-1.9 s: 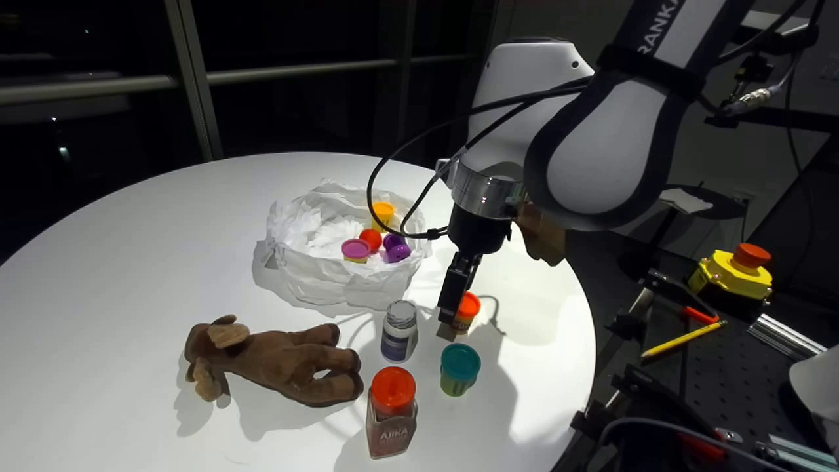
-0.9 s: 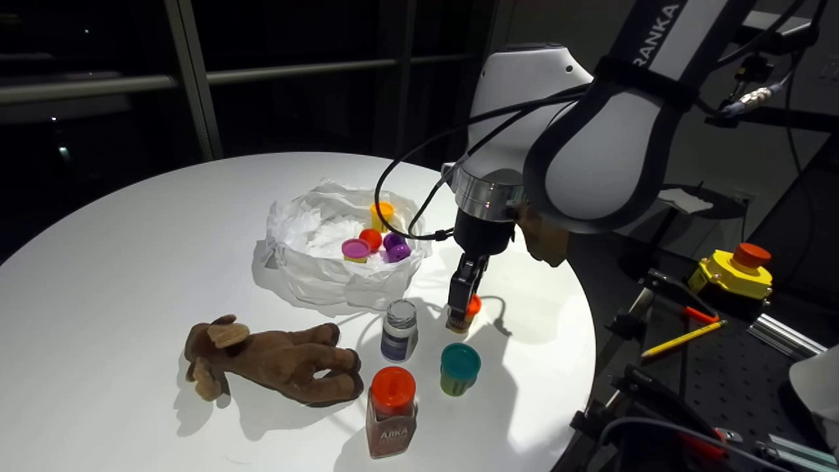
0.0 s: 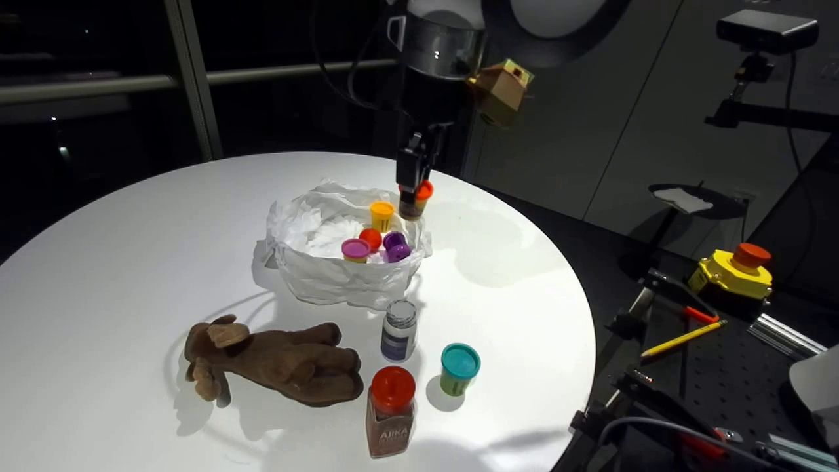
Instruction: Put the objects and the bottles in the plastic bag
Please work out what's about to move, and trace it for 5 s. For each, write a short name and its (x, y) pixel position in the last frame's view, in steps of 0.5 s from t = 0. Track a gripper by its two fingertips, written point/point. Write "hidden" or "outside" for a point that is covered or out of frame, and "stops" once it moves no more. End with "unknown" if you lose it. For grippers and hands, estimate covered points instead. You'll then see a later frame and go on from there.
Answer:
small tub with orange lid: (418, 198) (364, 189) (347, 203) (333, 218) stops
gripper: (420, 184)/(409, 201) (363, 174)/(354, 190) (347, 198)/(338, 214) (337, 207)/(328, 222) (337, 197)/(324, 221) (345, 187)/(329, 214) (375, 211)/(351, 238) (417, 253)/(396, 288) (409, 267)/(389, 304) (413, 280)/(394, 319) (412, 290)/(394, 330)

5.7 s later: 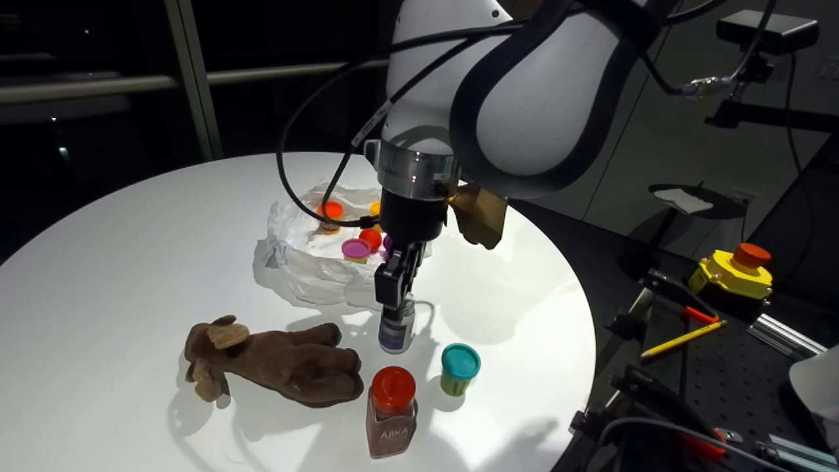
white pill bottle: (396, 324) (369, 225) (340, 176) (326, 204) (318, 227) (310, 231) stops
gripper: (401, 297)/(391, 316) (379, 194)/(365, 210) (343, 139)/(328, 151) (333, 187)/(319, 197) (324, 211)/(310, 222) (314, 208)/(296, 224) (308, 188)/(275, 213) (321, 217)/(286, 250) (398, 299)/(383, 352) (404, 325)/(406, 391) (399, 342)/(414, 413)

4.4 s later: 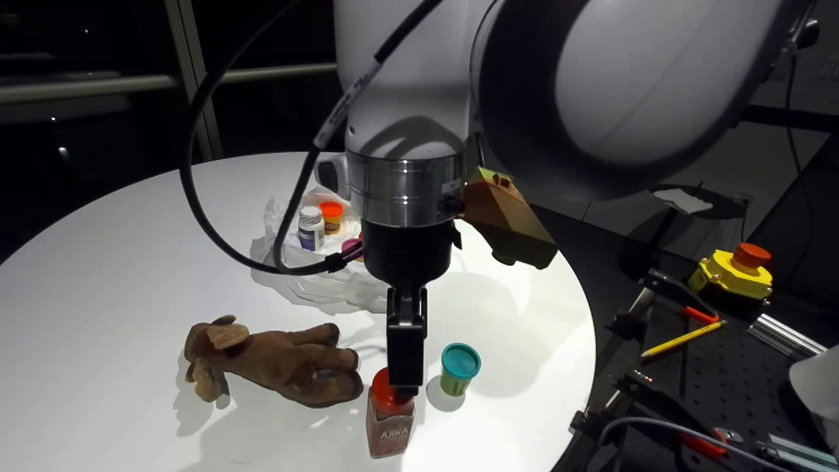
spice jar with red cap: (391, 413) (391, 413) (391, 413) (385, 407) (375, 382) (350, 248) (352, 171) (352, 197) (346, 206) stops
gripper: (407, 323)/(407, 388) (400, 338)/(413, 409) (389, 345)/(408, 417) (389, 369)/(403, 416) (375, 356)/(384, 391) (354, 194)/(351, 218) (358, 144)/(352, 161) (357, 177)/(349, 193) (351, 188)/(342, 203) (355, 188)/(345, 202) (372, 183)/(362, 195)

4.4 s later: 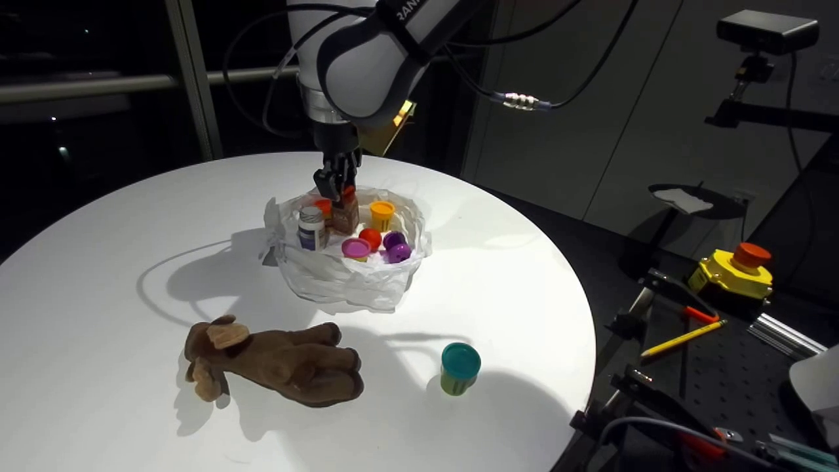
gripper: (350, 190)/(341, 205) (372, 183)/(362, 195) (361, 186)/(350, 196) (363, 180)/(346, 196) (355, 144)/(332, 164) (392, 166)/(365, 187) (440, 250)/(417, 283) (470, 282)/(452, 325) (467, 305)/(457, 355) (472, 335)/(467, 389) (464, 330)/(457, 380)

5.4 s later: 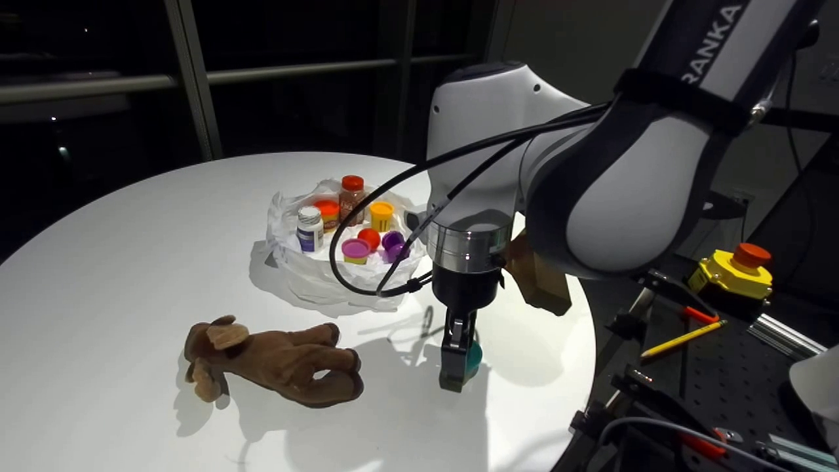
tub with teal lid: (461, 362) (442, 317) (398, 212) (377, 219) (356, 226) (339, 232) (337, 233) (337, 233) (337, 233) hidden hidden
gripper: (460, 347)/(455, 377) (443, 311)/(437, 335) (394, 193)/(383, 210) (353, 185)/(342, 199) (349, 212)/(339, 226) (346, 224)/(335, 239) (332, 189)/(311, 216) (316, 157)/(292, 188) (287, 230)/(269, 275) (291, 318)/(290, 375) (293, 336)/(296, 376)

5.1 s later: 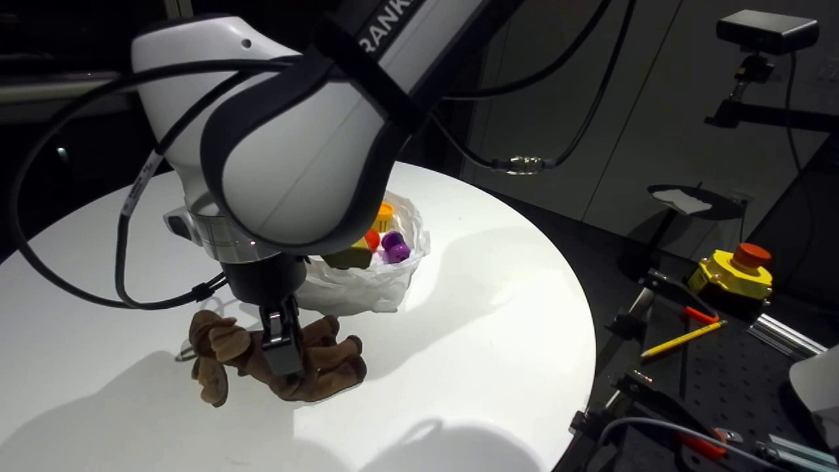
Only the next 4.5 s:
brown plush moose: (275, 358) (270, 336) (266, 267) (280, 170) (318, 196) (348, 217) stops
gripper: (295, 338)/(298, 373) (307, 342)/(308, 349) (276, 271)/(275, 277) (312, 162)/(311, 165) (361, 190)/(360, 193) (366, 221)/(366, 224) (369, 225)/(368, 231) (369, 190)/(369, 218) (387, 122)/(392, 147) (437, 103)/(442, 113)

